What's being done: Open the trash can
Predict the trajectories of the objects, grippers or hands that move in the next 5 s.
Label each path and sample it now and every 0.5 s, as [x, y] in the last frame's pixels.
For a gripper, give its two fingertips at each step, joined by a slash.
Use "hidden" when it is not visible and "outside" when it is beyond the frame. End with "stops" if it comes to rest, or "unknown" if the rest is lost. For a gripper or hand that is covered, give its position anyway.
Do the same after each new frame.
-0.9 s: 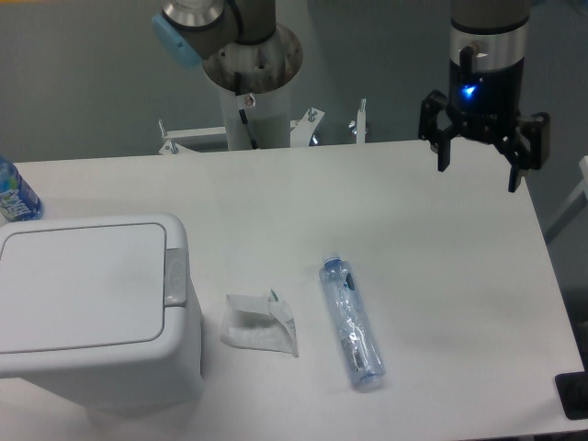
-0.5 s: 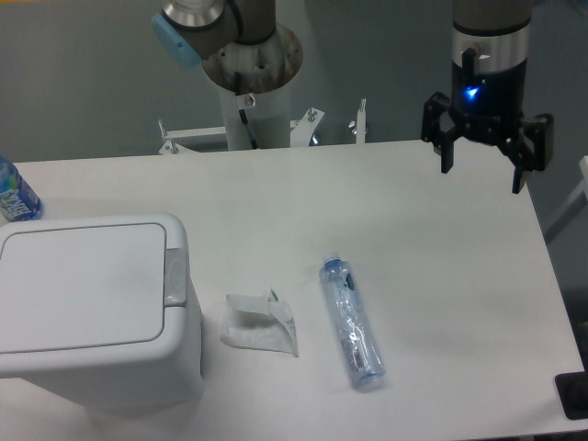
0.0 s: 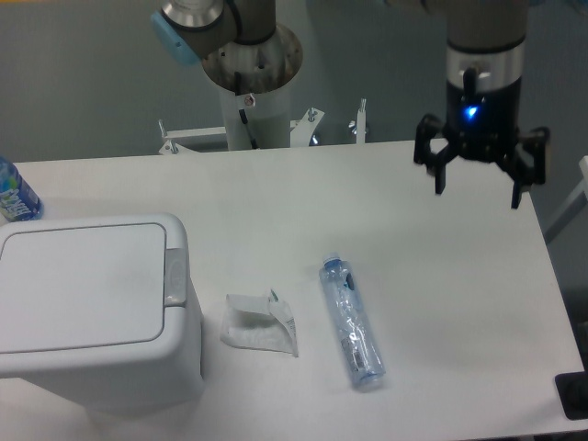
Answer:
white trash can lid: [81, 287] [81, 287] [81, 287] [81, 287] [81, 287] [81, 287] [81, 287] [81, 287] [81, 287] [33, 270] [7, 271]
gripper: [515, 202]/[444, 190] [471, 249]/[398, 249] [409, 277]/[337, 279] [355, 296]/[284, 295] [306, 293]/[232, 289] [279, 285]/[207, 280] [267, 285]/[196, 280] [258, 287]/[186, 282] [257, 289]/[185, 283] stops

